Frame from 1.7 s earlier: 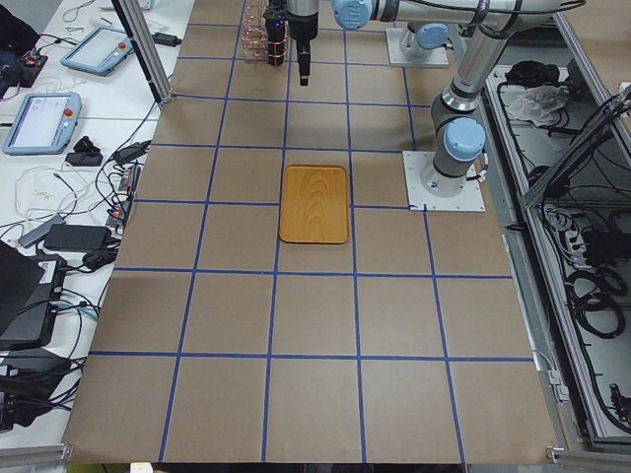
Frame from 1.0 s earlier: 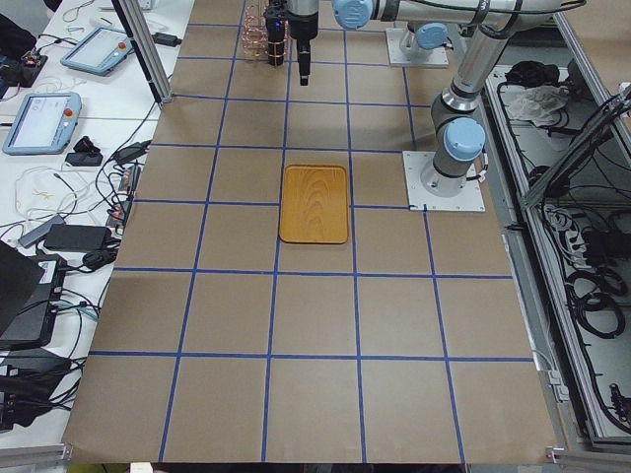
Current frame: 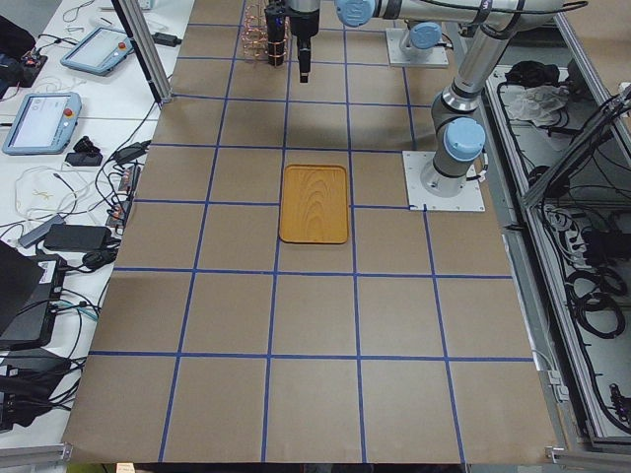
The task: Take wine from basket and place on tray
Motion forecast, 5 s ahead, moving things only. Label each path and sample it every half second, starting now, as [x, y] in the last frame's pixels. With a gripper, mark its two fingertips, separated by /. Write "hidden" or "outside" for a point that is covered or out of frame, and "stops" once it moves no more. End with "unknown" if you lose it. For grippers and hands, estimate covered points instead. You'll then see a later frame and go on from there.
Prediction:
dark wine bottle: [278, 28] hidden hidden hidden hidden hidden hidden [311, 66] [312, 81] [312, 87] [311, 88]
left gripper: [304, 82]/[304, 74] [300, 83]/[301, 75] [297, 85]/[297, 77] [293, 84]/[294, 77] [287, 78]/[288, 71] [282, 76]/[284, 68] [281, 83]/[283, 75] [281, 92]/[283, 84] [283, 102]/[284, 94] [285, 100]/[286, 92] [288, 90]/[289, 82]
right gripper: outside outside outside outside outside outside outside [307, 38]/[315, 38] [308, 54]/[316, 54] outside outside

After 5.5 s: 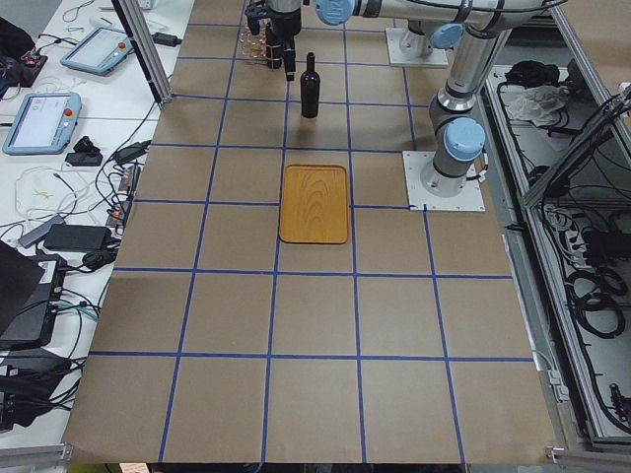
dark wine bottle: [310, 89] [310, 89] [310, 89] [310, 89] [308, 91] [294, 108] [298, 134] [310, 163] [317, 180] stops
left gripper: [290, 81]/[291, 73] [299, 74]/[299, 66] [308, 68]/[308, 60] [310, 65]/[310, 59] [308, 65]/[308, 61] [294, 81]/[294, 77] [298, 108]/[298, 103] [309, 139]/[309, 135] [314, 154]/[314, 149] [312, 149]/[312, 142] [309, 144]/[310, 136]

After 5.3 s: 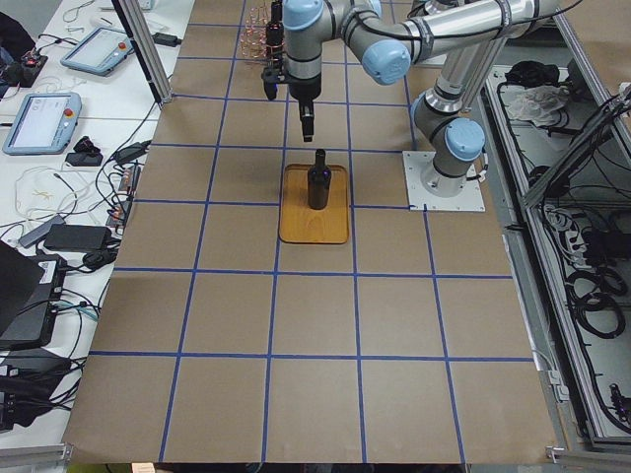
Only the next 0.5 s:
left gripper: [308, 141]/[309, 132] [298, 101]/[299, 93]

